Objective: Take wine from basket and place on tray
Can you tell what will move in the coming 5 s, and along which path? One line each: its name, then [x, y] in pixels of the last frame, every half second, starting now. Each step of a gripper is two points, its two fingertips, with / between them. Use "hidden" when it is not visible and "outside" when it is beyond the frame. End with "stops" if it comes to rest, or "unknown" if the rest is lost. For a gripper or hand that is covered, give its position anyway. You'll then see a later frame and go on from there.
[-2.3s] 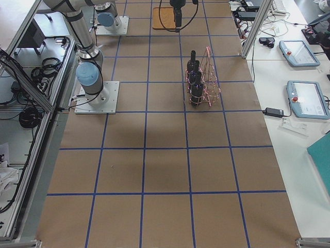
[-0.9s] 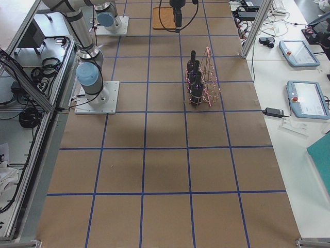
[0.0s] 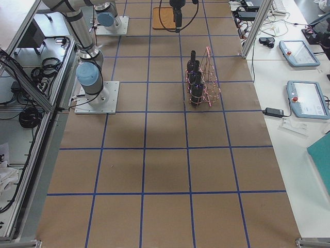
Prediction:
dark wine bottle: [195, 79] [195, 79] [195, 79] [195, 79] [195, 79] [195, 79] [195, 79] [193, 78] [184, 71] [174, 65] [166, 58]
robot's right gripper: [176, 23]/[178, 32] [176, 22]/[178, 32] [178, 22]/[180, 32] [188, 37]/[190, 47] [195, 51]/[198, 62] [195, 57]/[198, 67] [196, 61]/[197, 68] [198, 62]/[199, 66] [201, 46]/[202, 50] [185, 35]/[186, 39] [166, 41]/[166, 45]

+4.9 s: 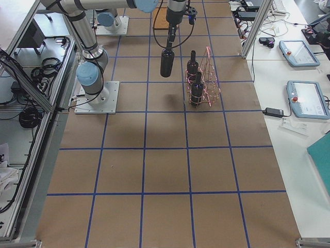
dark wine bottle: [167, 60] [165, 52] [166, 47] [168, 42] [170, 38] [172, 39] [174, 40] [176, 41] stops
robot's right gripper: [170, 41]/[170, 45] [165, 35]/[165, 38] [168, 26]/[168, 29] [171, 21]/[170, 24] [171, 21]/[170, 24] [175, 22]/[175, 25] [177, 23]/[176, 26] [177, 24]/[176, 27] [177, 19]/[176, 27] [182, 21]/[182, 30] [181, 25]/[182, 35]

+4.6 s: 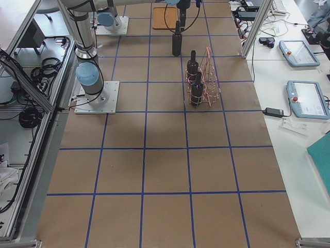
dark wine bottle: [177, 42] [177, 42] [177, 42] [177, 42] [177, 42] [177, 42] [177, 42] [177, 41] [177, 41] [179, 30] [178, 17]
robot's left gripper: outside outside outside/[171, 1] [178, 8]/[176, 14] [178, 20]/[176, 26] [178, 24]/[176, 31] [178, 24]/[176, 30] [180, 24]/[177, 30] [178, 27]/[177, 30] [179, 18]/[178, 21] outside

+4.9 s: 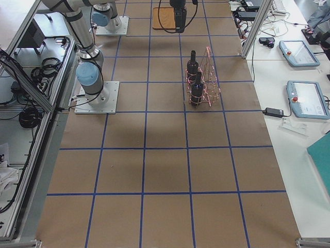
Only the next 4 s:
dark wine bottle: [180, 19] [174, 12] [168, 5] [166, 5] [165, 7] stops
robot's left gripper: [182, 3]/[181, 5] outside outside outside outside outside outside outside outside

